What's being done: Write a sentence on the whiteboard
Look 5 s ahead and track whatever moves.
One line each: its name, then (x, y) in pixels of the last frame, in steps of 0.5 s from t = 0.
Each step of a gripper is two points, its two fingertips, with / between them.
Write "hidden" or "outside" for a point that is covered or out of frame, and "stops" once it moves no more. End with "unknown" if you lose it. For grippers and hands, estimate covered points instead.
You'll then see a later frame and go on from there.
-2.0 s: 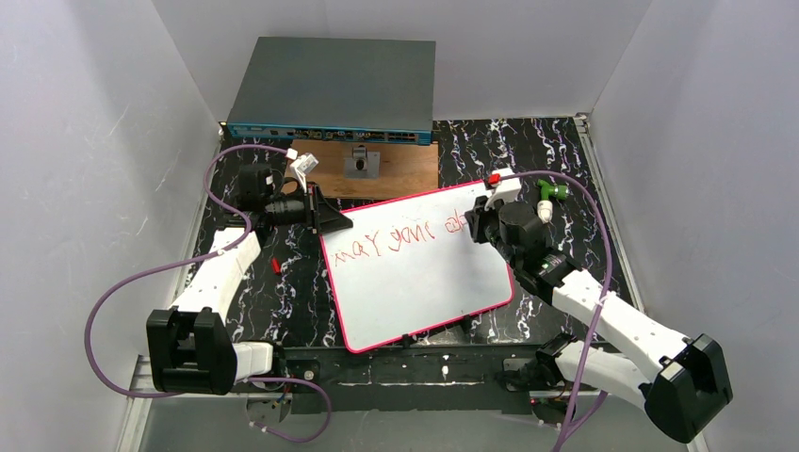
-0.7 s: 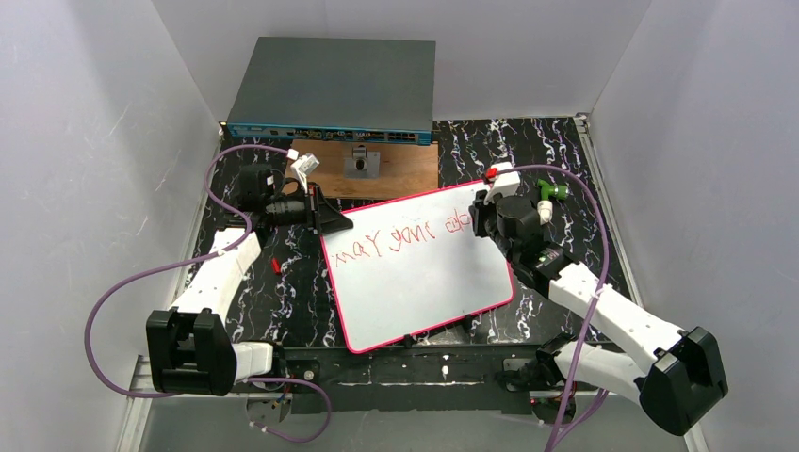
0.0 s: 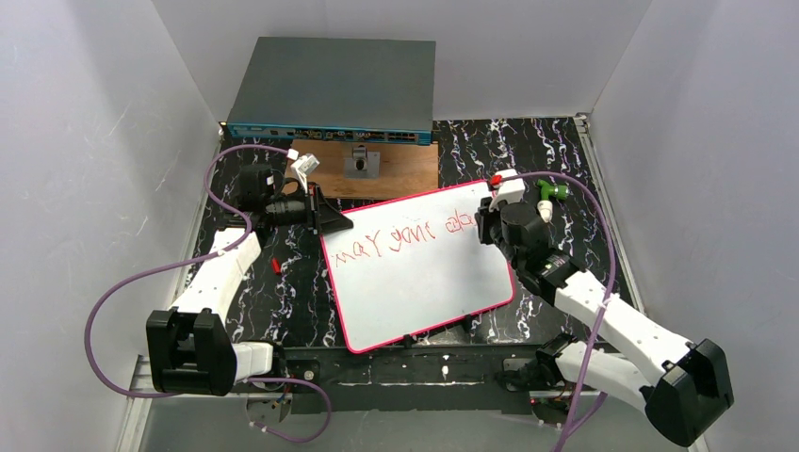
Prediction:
robot's right gripper: (478, 213)/(481, 212) (480, 205)/(483, 204) (480, 196)/(482, 195) (477, 197)/(479, 196) (481, 209)/(483, 208) (484, 195)/(487, 195) (483, 192)/(485, 191) (487, 214)/(490, 214) (480, 217)/(483, 217) (495, 201)/(498, 200) (498, 196)/(501, 196)

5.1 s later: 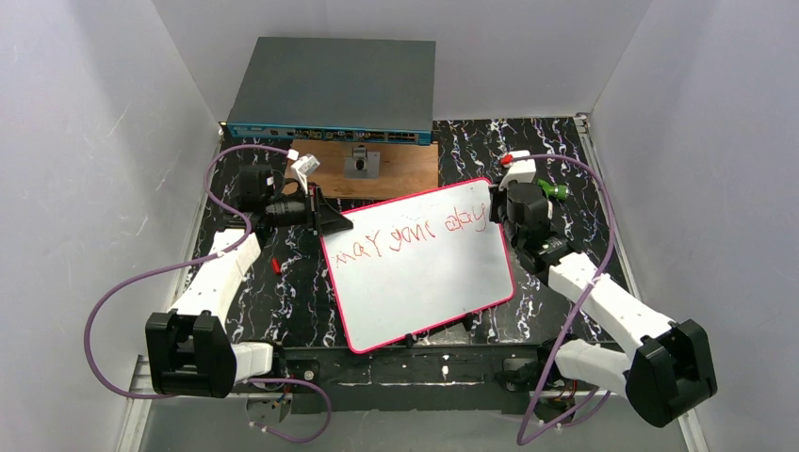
red marker: hidden hidden hidden hidden hidden (498, 218) (500, 221) (500, 224) (453, 254) (408, 274) (381, 285)
robot's right gripper: (494, 192)/(497, 192) (492, 189)/(494, 188) (491, 199)/(494, 199) (496, 203)/(498, 203) (497, 210)/(500, 209) (493, 213)/(495, 213) (495, 216)/(498, 216) (494, 214)/(497, 214) (434, 254)/(437, 253) (392, 269)/(394, 267) (365, 281)/(367, 279)

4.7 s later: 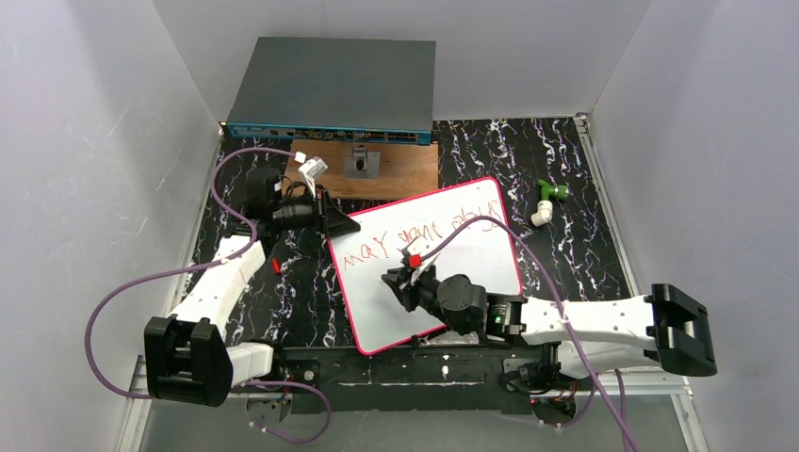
red marker: (392, 281) (371, 289) (359, 283) (361, 282) (362, 287) (364, 298) (366, 295) (368, 286) hidden hidden hidden
robot's right gripper: (383, 273)/(385, 271) (361, 282)/(362, 280) (348, 274)/(350, 272) (353, 272)/(355, 270) (354, 280)/(356, 278) (358, 293)/(360, 291) (352, 290)/(354, 287) (355, 280)/(357, 278) (363, 281)/(365, 279) (357, 290)/(359, 288) (362, 288)/(364, 287)

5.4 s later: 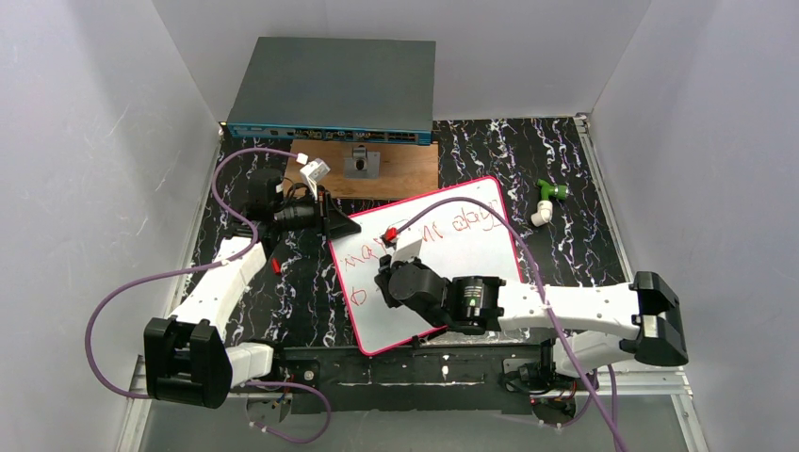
robot's right gripper: (377, 276)/(380, 275) (369, 279)/(371, 278) (377, 274)/(379, 273) (370, 268)/(372, 267) (365, 276)/(367, 275) (378, 285)/(380, 284) (397, 274)/(399, 273) (406, 272)/(409, 271) stops

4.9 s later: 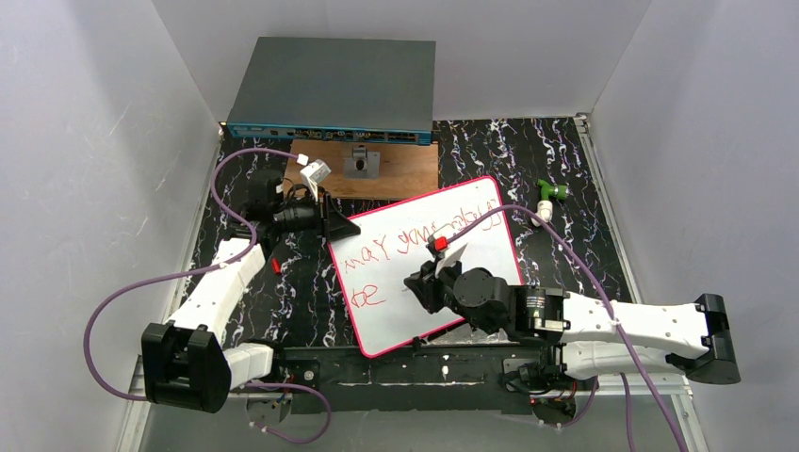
red marker: (412, 283) (411, 278) (411, 270) (410, 261) (401, 263) (402, 271) (403, 278) (403, 284) (402, 276) (400, 269) (396, 272)
robot's right gripper: (406, 278)/(408, 276) (406, 270)/(408, 268) (406, 264)/(408, 262) (404, 255)/(407, 253) (393, 256)/(396, 255) (400, 270)/(403, 269) (401, 280)/(403, 279) (395, 279)/(398, 278) (399, 267)/(402, 265) (391, 266)/(393, 265) (389, 268)/(391, 267)

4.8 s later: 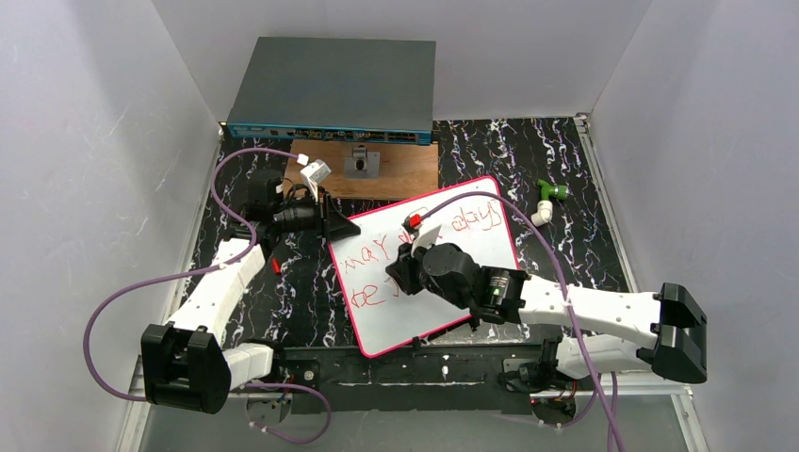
red marker: (395, 271) (397, 273) (403, 270) (411, 267) (415, 267) (412, 270) (413, 274) (415, 277) (411, 267) stops
robot's right gripper: (388, 266)/(390, 265) (391, 268)/(394, 267) (399, 262)/(401, 261) (409, 263)/(411, 262) (408, 264)/(410, 263) (407, 264)/(409, 263) (408, 270)/(411, 269) (412, 276)/(414, 275) (404, 257)/(406, 256) stops

